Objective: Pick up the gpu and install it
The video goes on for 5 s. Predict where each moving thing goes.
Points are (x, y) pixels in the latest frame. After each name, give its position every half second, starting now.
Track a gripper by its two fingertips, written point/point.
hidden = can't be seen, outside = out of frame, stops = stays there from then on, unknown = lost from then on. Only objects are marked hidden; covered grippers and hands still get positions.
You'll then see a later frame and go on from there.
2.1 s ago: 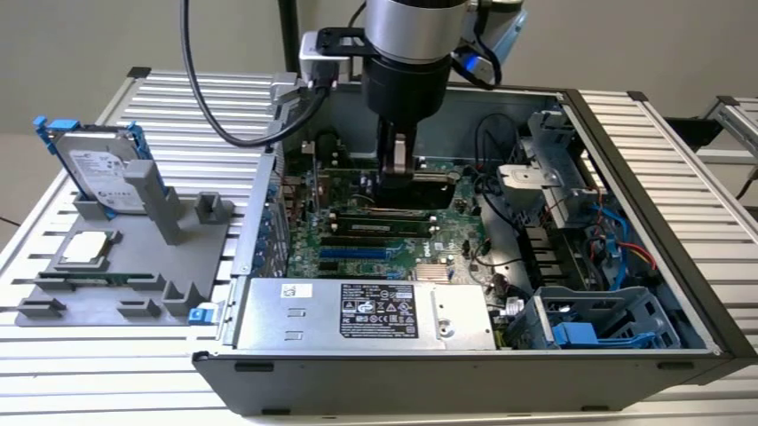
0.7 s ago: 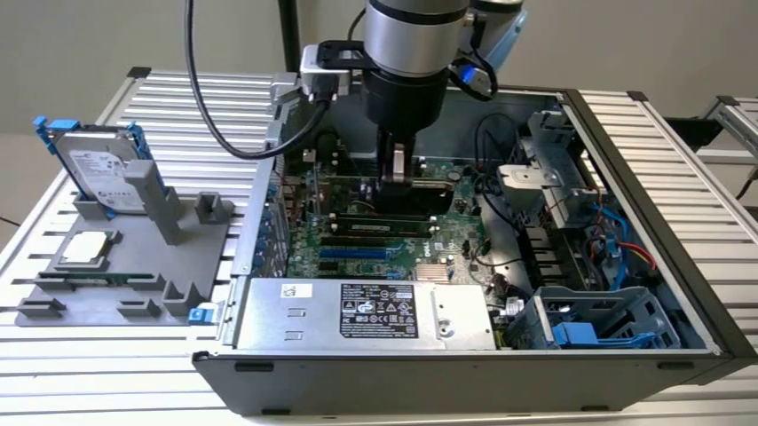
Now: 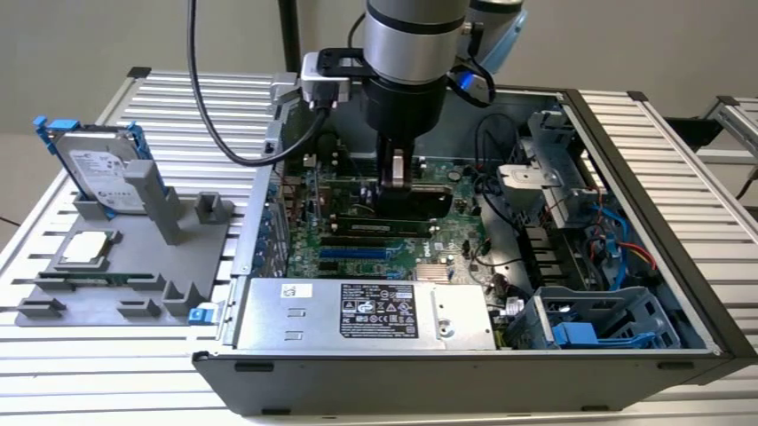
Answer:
black graphics card: (388, 200) (388, 201) (387, 201) (386, 202) (385, 205) (383, 209) (382, 212) (381, 214) (379, 217) (377, 221) (374, 224)
gripper: (387, 199)/(387, 199) (387, 200)/(387, 200) (386, 201)/(386, 201) (386, 202)/(386, 202) (385, 204)/(385, 204) (384, 207)/(384, 207) (383, 210)/(383, 210) (381, 212)/(381, 212) (380, 217)/(380, 217) (378, 220)/(378, 220) (373, 222)/(373, 222)

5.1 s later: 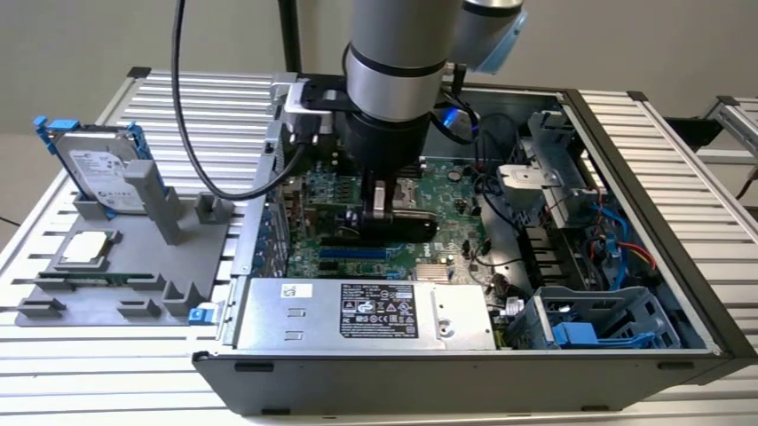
black graphics card: (373, 225) (369, 226) (366, 227) (361, 229) (358, 231) (356, 233) (354, 234) stops
gripper: (372, 222)/(372, 222) (368, 223)/(368, 223) (365, 225)/(365, 225) (362, 227)/(362, 227) (359, 230)/(359, 230) (357, 231)/(357, 231) (355, 233)/(355, 233) stops

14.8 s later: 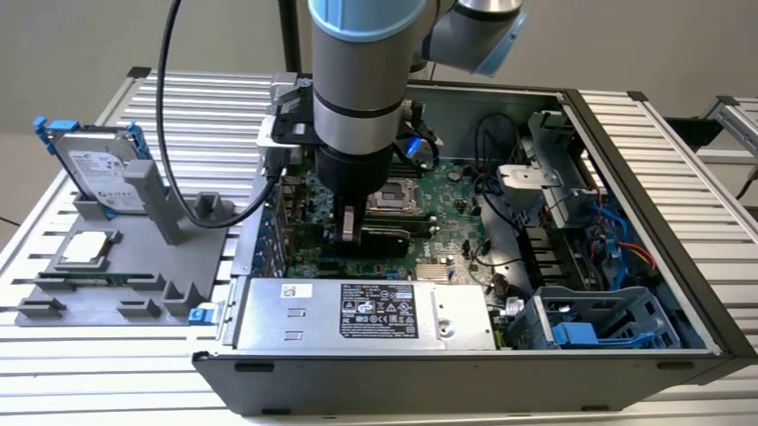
gripper: (348, 240)/(348, 240) (348, 241)/(348, 241) (348, 241)/(348, 241) (350, 209)/(347, 265) (350, 202)/(347, 259) (351, 191)/(347, 249) (351, 187)/(347, 244) (349, 220)/(349, 220) stops

